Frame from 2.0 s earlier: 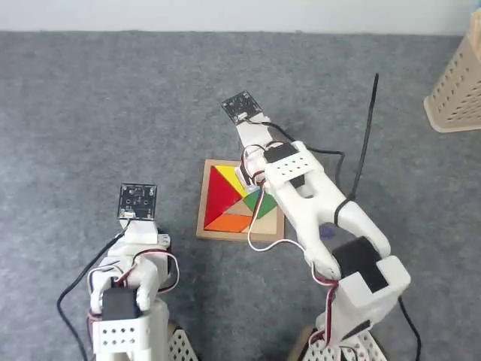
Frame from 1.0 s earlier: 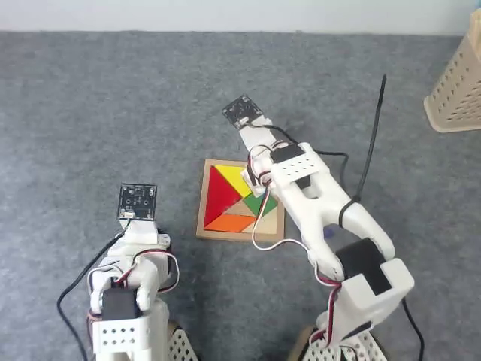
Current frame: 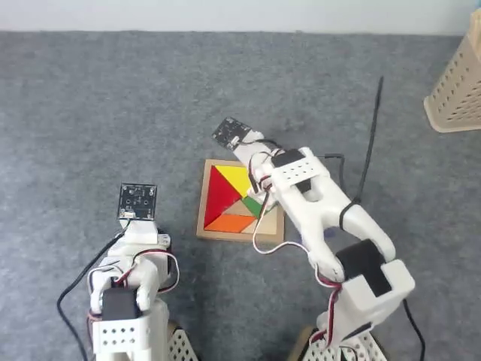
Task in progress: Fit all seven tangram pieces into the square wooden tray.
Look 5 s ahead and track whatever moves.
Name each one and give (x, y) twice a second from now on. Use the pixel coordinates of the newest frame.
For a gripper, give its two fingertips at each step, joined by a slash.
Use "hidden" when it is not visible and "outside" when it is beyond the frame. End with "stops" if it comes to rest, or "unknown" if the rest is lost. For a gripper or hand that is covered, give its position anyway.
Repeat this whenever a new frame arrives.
purple triangle: (313, 226) hidden hidden hidden hidden (321, 225) (300, 221) (277, 213) (262, 206) (276, 205) (274, 211)
right gripper: (271, 195)/(279, 186) (274, 190)/(283, 182) (310, 227)/(319, 218) (307, 229)/(317, 219) (304, 231)/(314, 221) (312, 223)/(324, 215) (294, 216)/(307, 210) (270, 206)/(284, 205) (256, 197)/(270, 199) (271, 193)/(285, 194) (270, 201)/(283, 199)

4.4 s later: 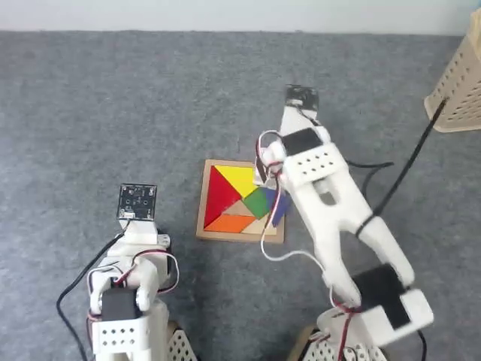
purple triangle: (277, 204) (274, 210) (272, 216) (269, 223) (264, 231) hidden (265, 231) hidden hidden hidden hidden
right gripper: (271, 191)/(286, 193) (270, 200)/(284, 198) (268, 208)/(282, 204) (267, 217)/(280, 210) (260, 229)/(270, 220) (255, 234)/(265, 223) (260, 228)/(270, 218) (271, 241)/(280, 231) (272, 243)/(281, 231) (266, 235)/(275, 224) (268, 230)/(277, 220)

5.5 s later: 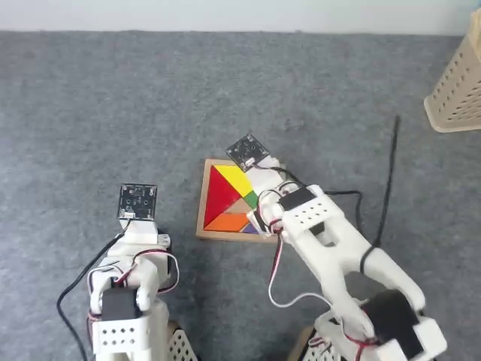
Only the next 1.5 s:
right gripper: (271, 226)/(282, 217) (274, 220)/(285, 212) (276, 215)/(288, 208) (295, 226)/(308, 221)

